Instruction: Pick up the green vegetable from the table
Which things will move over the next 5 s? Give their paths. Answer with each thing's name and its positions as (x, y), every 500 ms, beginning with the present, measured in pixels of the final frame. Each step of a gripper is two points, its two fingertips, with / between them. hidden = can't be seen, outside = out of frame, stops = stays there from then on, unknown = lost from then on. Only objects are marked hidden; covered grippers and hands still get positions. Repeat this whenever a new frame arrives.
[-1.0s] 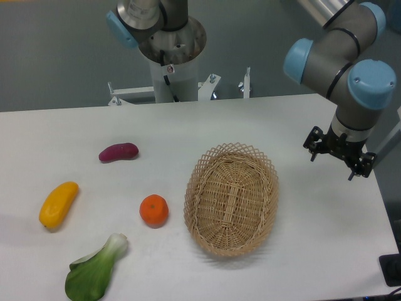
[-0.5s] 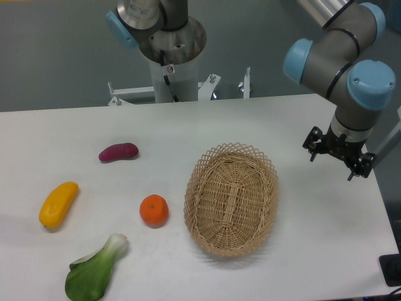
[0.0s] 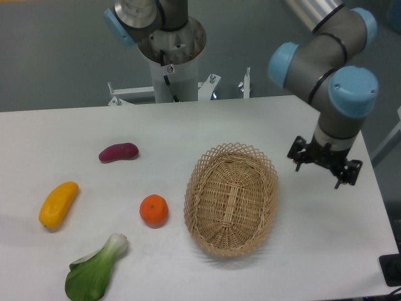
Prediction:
green bok choy: (95, 268) (95, 268) (95, 268) (95, 268) (95, 268) (95, 268) (95, 268) (94, 268) (92, 268) (124, 259) (165, 247)
gripper: (336, 184)/(300, 169) (293, 208)/(256, 194) (234, 232)/(198, 217) (191, 246)/(156, 230) (148, 258)/(115, 241) (126, 259)/(96, 241) (122, 261)/(92, 245) (121, 259)/(101, 248) (112, 254)/(104, 250) (128, 252)/(119, 248) (180, 227)/(171, 223)

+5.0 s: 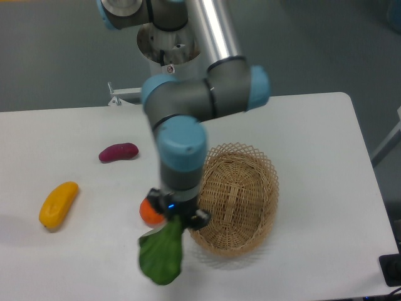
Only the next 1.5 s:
green bok choy: (165, 247) (234, 215) (285, 191) (299, 179)
gripper: (180, 227)/(171, 223) (243, 197)/(234, 194) (299, 175)/(290, 171) (312, 168)/(304, 163)

